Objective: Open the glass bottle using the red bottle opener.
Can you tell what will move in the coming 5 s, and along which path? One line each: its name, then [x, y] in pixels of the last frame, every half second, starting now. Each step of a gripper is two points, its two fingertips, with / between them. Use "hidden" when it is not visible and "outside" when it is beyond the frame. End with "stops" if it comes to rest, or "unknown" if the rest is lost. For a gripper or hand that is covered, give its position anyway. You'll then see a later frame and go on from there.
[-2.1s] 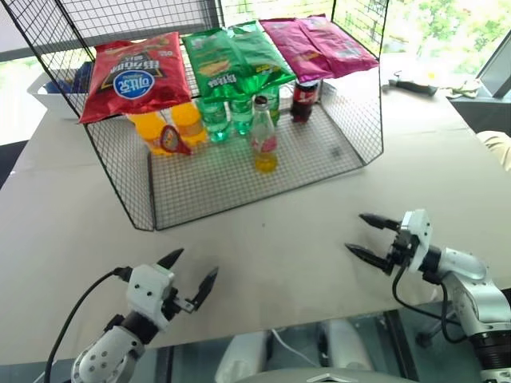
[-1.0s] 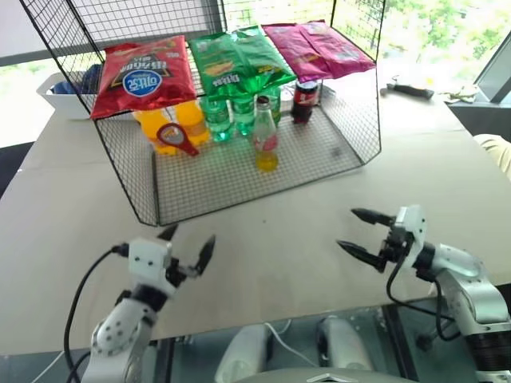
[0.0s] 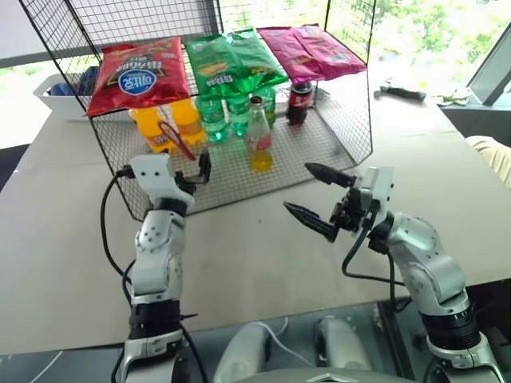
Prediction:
red bottle opener: [176, 140] [174, 136] [175, 131] [174, 130] [179, 134] [168, 138] [201, 150] [240, 167] [272, 181] [276, 184] [278, 183]
left gripper: [166, 150]/[206, 149] [165, 140]/[197, 138] [163, 129]/[184, 127] [170, 126]/[176, 125] [177, 130]/[182, 128] [167, 132]/[172, 131] [201, 147]/[205, 147] [241, 163]/[246, 164] [275, 177]/[279, 180] [279, 180]/[283, 184] [281, 180]/[285, 183]
right gripper: [283, 202]/[304, 164] [283, 201]/[305, 163] [283, 200]/[306, 162] [281, 193]/[304, 153] [281, 193]/[304, 153] [282, 193]/[306, 156] [276, 205]/[296, 173] [269, 220]/[284, 195] [263, 230]/[274, 213] [264, 220]/[271, 211] [270, 217]/[272, 213]

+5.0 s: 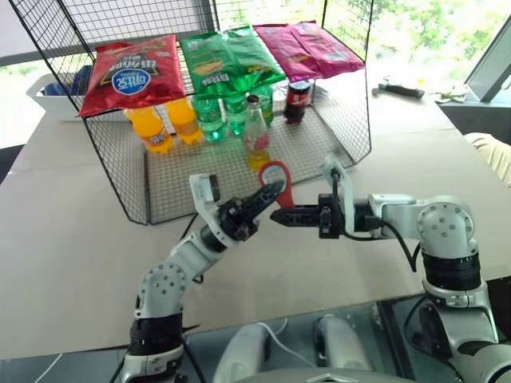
red bottle opener: [278, 183] [313, 175] [332, 139] [328, 143] [331, 140] [343, 131] [348, 126] [356, 115] [351, 117] [347, 120] [340, 124]
glass bottle with yellow drink: [262, 137] [262, 137] [262, 137] [262, 137] [262, 137] [262, 139] [260, 151] [252, 182] [253, 194] stops
metal bottle cap: [258, 100] [258, 100] [258, 100] [258, 100] [258, 100] [258, 101] [258, 115] [250, 144] [247, 160] [250, 165] [248, 167]
left gripper: [281, 180]/[285, 183] [263, 175]/[278, 181] [235, 150]/[268, 163] [239, 131]/[272, 144] [248, 127]/[281, 136] [255, 125]/[286, 135] [252, 139]/[283, 151] [246, 168]/[280, 184] [250, 173]/[283, 190] [258, 155]/[288, 180] [254, 161]/[286, 186]
right gripper: [270, 217]/[272, 213] [303, 199]/[308, 195] [322, 157]/[328, 153] [318, 159]/[325, 155] [322, 156]/[329, 152] [332, 147]/[340, 144] [336, 142]/[345, 139] [343, 131]/[352, 128] [339, 133]/[348, 131] [336, 136]/[344, 133] [330, 139]/[338, 136]

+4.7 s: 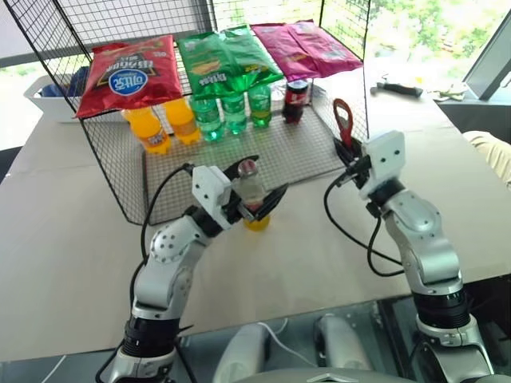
red bottle opener: [344, 122] [338, 124] [335, 124] [281, 156] [258, 168] [256, 168] [255, 164] [255, 157] [254, 145] [273, 132] [292, 152]
metal bottle cap: [248, 167] [248, 167] [248, 168] [248, 168] [248, 168] [248, 168] [249, 166] [250, 163] [250, 152] hidden [257, 234]
left gripper: [259, 156]/[288, 184] [251, 164]/[284, 188] [253, 164]/[278, 180] [251, 166]/[278, 181] [250, 166]/[277, 181] [249, 166]/[276, 180] [250, 165]/[277, 179] [250, 165]/[279, 178] [249, 164]/[279, 178] [249, 163]/[278, 176] [247, 176]/[275, 194]
right gripper: [333, 138]/[342, 135] [328, 140]/[336, 136] [325, 140]/[334, 136] [285, 156]/[288, 151] [267, 160]/[268, 155] [263, 157]/[264, 152] [262, 150]/[263, 143] [262, 138]/[263, 131] [261, 120]/[263, 114] [279, 139]/[281, 124] [287, 166]/[299, 154]

